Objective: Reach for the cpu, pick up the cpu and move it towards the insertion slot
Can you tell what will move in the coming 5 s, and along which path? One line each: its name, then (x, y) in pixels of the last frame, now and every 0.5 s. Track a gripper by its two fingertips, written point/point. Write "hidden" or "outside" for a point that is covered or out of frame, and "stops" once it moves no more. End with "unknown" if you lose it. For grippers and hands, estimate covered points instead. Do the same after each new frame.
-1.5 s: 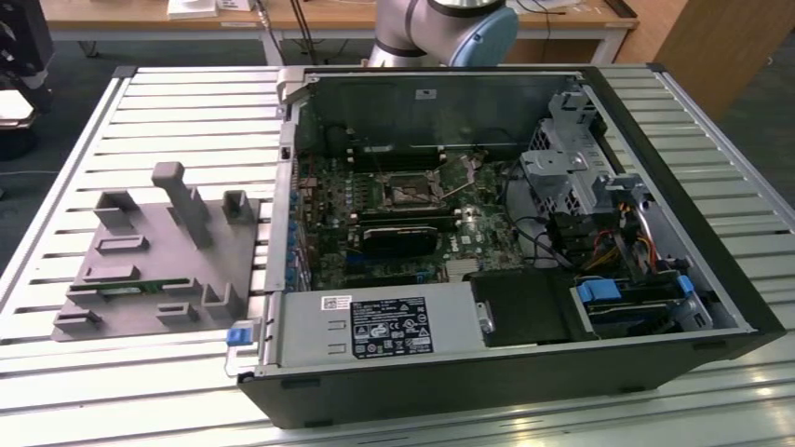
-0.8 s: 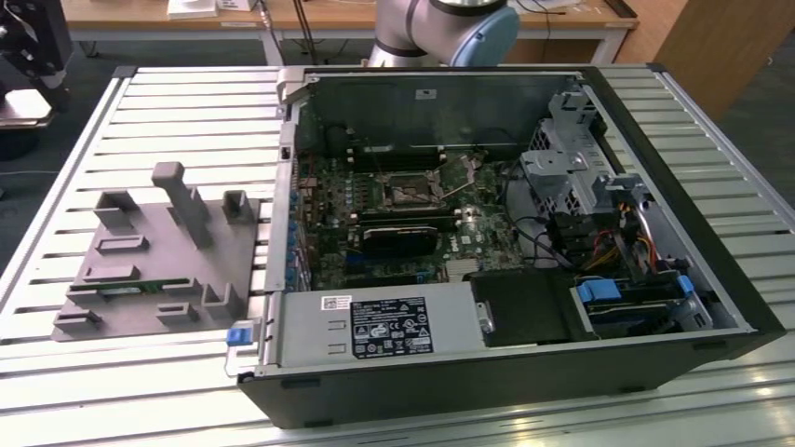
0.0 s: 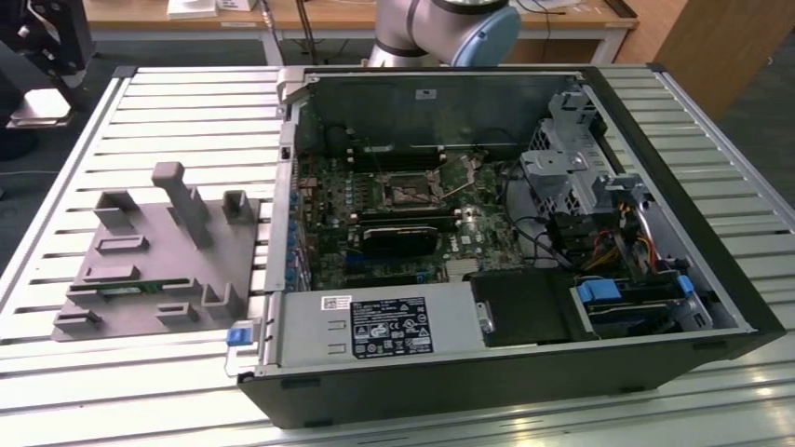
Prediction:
silver square CPU: (43, 107) (55, 106) (66, 106) (79, 106) (97, 104) (116, 103) (135, 103) (155, 102) (175, 101) (195, 101) (213, 98)
black two-finger gripper: (17, 112)/(81, 108) (28, 111)/(92, 108) (39, 111)/(103, 108) (52, 110)/(116, 108) (71, 109)/(133, 108) (88, 108)/(150, 107) (106, 108)/(168, 106) (126, 107)/(187, 106) (145, 106)/(207, 105) (165, 106)/(226, 104) (185, 103)/(244, 101)

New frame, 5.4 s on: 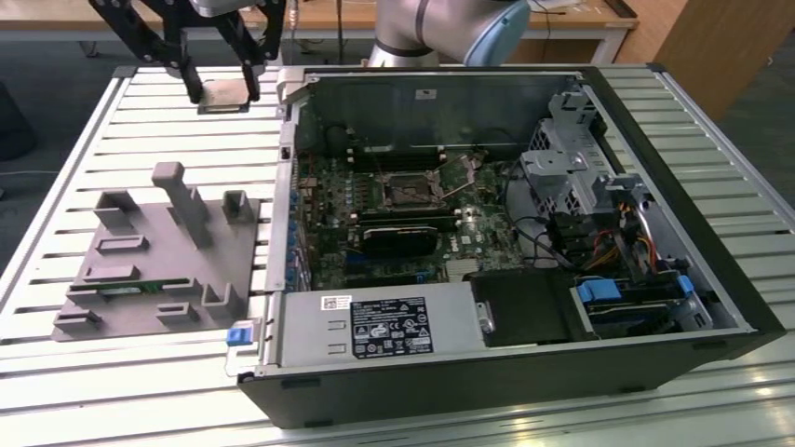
silver square CPU: (224, 96) (238, 93) (254, 90) (276, 87) (288, 85) (301, 83) (313, 80) (324, 78) (333, 76) (343, 75) (352, 74)
black two-finger gripper: (196, 101)/(255, 99) (209, 97)/(267, 96) (226, 95)/(283, 94) (248, 93)/(304, 92) (262, 91)/(317, 90) (275, 89)/(329, 88) (287, 87)/(341, 85) (298, 84)/(351, 83) (307, 82)/(360, 79) (317, 80)/(369, 78) (326, 79)/(378, 78)

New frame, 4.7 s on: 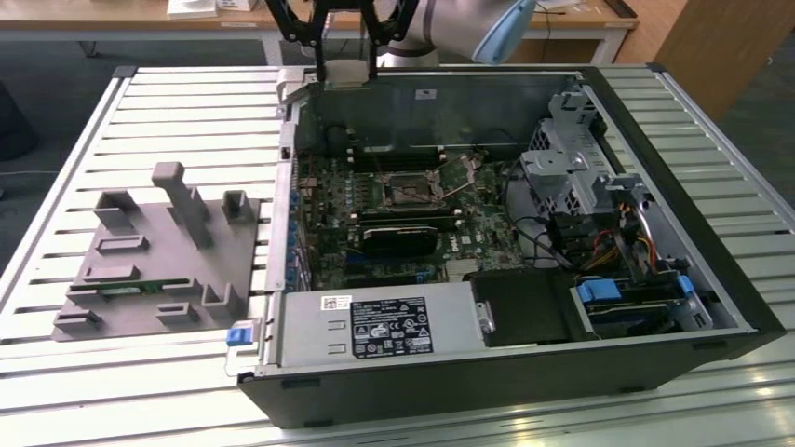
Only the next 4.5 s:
silver square CPU: (347, 75) (355, 73) (363, 72) (371, 71) (378, 70) (386, 69) (395, 67) (402, 67) (410, 67) (419, 66)
black two-finger gripper: (320, 79)/(373, 78) (330, 79)/(381, 77) (338, 78)/(389, 76) (346, 76)/(396, 75) (354, 75)/(404, 74) (361, 74)/(411, 72) (370, 73)/(420, 72) (378, 72)/(427, 72) (386, 72)/(435, 72) (394, 71)/(443, 71)

